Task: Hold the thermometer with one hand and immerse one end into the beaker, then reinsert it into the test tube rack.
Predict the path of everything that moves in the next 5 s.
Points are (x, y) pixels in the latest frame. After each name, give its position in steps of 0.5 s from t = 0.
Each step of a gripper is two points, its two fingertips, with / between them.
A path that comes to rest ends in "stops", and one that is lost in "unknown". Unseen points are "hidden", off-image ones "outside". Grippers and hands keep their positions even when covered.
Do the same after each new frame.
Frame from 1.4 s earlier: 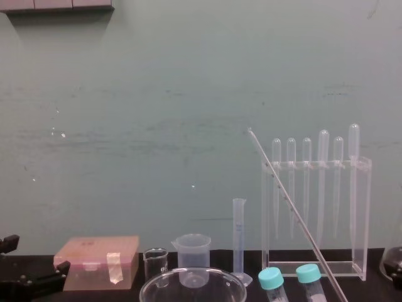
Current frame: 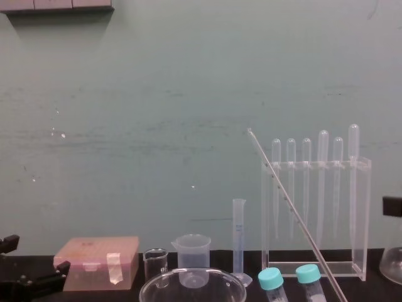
glass thermometer: (308, 234) (308, 234) (308, 234) (308, 234) (308, 234) (308, 234) (313, 229) (336, 206) (346, 157) (295, 60) (175, 104)
right gripper: (388, 206)/(401, 201) (315, 195)/(340, 187) (261, 188)/(293, 177) (243, 189)/(278, 177) (247, 188)/(274, 178) (255, 185)/(269, 179) (269, 175)/(273, 173) (300, 135)/(305, 134) (324, 99)/(329, 98) outside outside

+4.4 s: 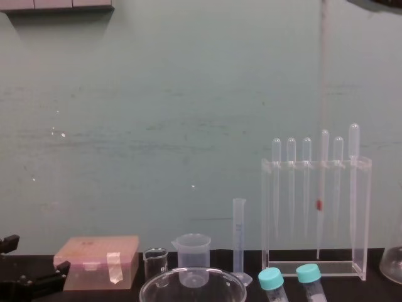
glass thermometer: (323, 53) (182, 85) (156, 172) (168, 215) (170, 209) (173, 208) (176, 207) (176, 206) (175, 204) (174, 205) (172, 205)
right gripper: outside outside (120, 104)/(126, 102) (134, 150)/(139, 147) (136, 143)/(141, 139) (139, 142)/(144, 139) (141, 140)/(147, 137) (142, 139)/(147, 136) (141, 137)/(147, 134) (139, 138)/(145, 136) (138, 139)/(143, 136)

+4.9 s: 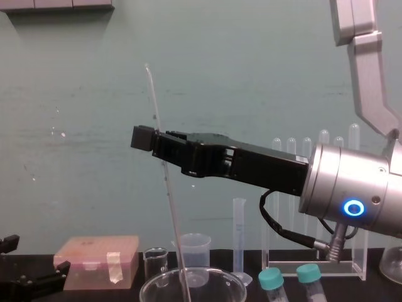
glass thermometer: (172, 205) (172, 205) (172, 206) (173, 204) (175, 201) (177, 198) (198, 91) (296, 57) (361, 115) (360, 157) (349, 191)
right gripper: (138, 138)/(143, 136) (138, 139)/(143, 136) (138, 139)/(143, 136) (138, 137)/(144, 134) (141, 132)/(146, 129) (143, 126)/(148, 124) outside outside (347, 35)/(352, 35) (334, 71)/(339, 71) (317, 111)/(323, 110)

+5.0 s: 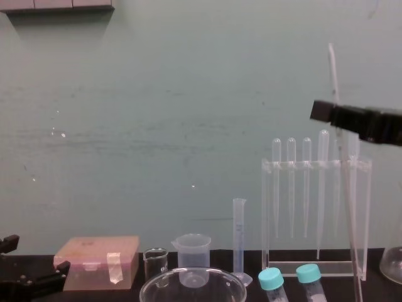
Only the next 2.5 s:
glass thermometer: (349, 191) (340, 223) (345, 229) (332, 231) (319, 232) (312, 233)
right gripper: (317, 111)/(323, 110) (307, 154)/(312, 151) (305, 159)/(310, 157) (333, 180)/(345, 181) (362, 201)/(380, 206) (379, 214)/(401, 220)

